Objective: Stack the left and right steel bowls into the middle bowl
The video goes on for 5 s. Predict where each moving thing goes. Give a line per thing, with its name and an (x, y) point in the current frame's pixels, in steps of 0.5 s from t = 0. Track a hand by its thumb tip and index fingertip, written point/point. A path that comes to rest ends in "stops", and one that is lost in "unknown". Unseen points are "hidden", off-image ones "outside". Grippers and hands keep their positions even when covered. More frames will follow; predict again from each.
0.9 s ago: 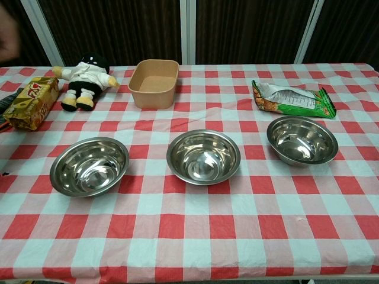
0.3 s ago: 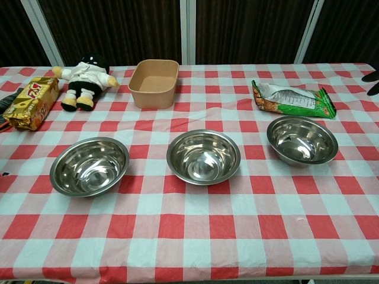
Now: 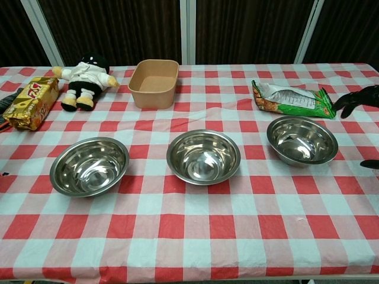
steel bowl: (302, 141) (302, 141) (302, 141) (299, 134) (283, 120) (214, 125) (201, 156) stops
left robot hand: outside outside outside outside outside outside outside outside (11, 193)/(47, 134) (63, 225)/(116, 166) (66, 218)/(109, 176)
right robot hand: (361, 163)/(342, 117) (322, 175)/(298, 140) (304, 172)/(293, 154) (296, 163)/(304, 155) (280, 152)/(290, 145) (217, 161)/(226, 153) (231, 174)/(205, 145) (297, 98)/(281, 52) outside outside outside

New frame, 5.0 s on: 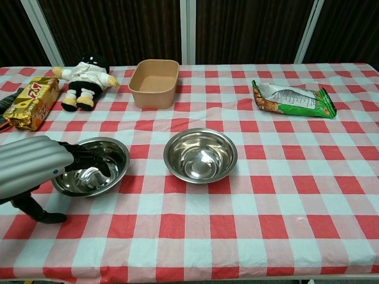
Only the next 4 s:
steel bowl: (89, 167) (89, 167) (90, 166) (97, 160) (110, 146) (151, 132) (193, 125) (199, 144) (201, 151)
left robot hand: (66, 218)/(109, 176) (73, 204)/(104, 176) (83, 197)/(92, 185) (89, 190)/(86, 177) (102, 177)/(92, 162) (141, 163)/(131, 148) (179, 155)/(171, 143) (167, 145)/(192, 125) (77, 106)/(103, 78)

